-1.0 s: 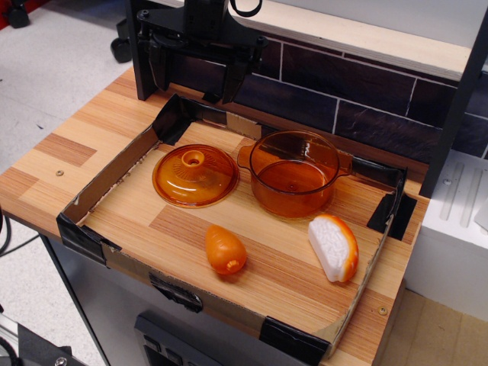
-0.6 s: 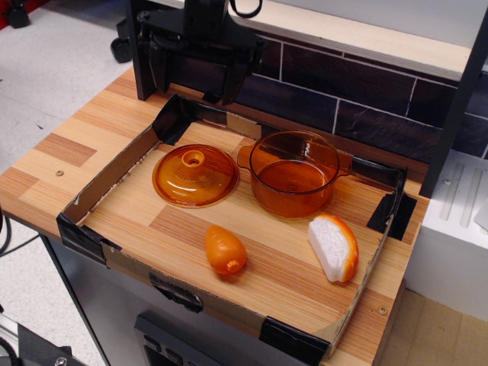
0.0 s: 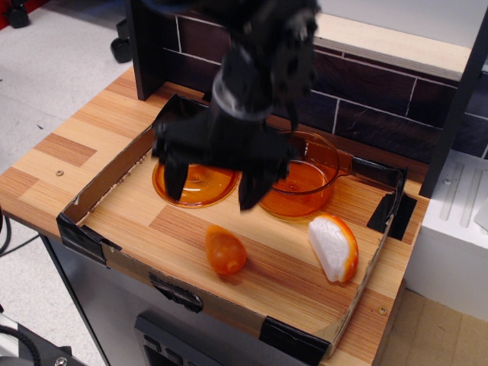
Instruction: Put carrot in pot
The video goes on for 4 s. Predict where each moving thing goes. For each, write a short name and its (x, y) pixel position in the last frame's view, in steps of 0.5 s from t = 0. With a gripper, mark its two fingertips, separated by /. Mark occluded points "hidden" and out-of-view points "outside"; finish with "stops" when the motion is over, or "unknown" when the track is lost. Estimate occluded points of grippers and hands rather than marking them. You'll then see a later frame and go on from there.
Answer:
orange toy carrot: (225, 250) (225, 250) (225, 250) (224, 247) (222, 234) (269, 160) (316, 142) (309, 152) (300, 177)
black robot gripper: (174, 200)/(246, 210) (197, 265)/(268, 256) (203, 266)/(271, 252) (199, 278)/(262, 266) (199, 262)/(251, 253) (247, 191)/(297, 178) (295, 169)/(342, 158) (289, 167)/(337, 157) (266, 156)/(321, 143)

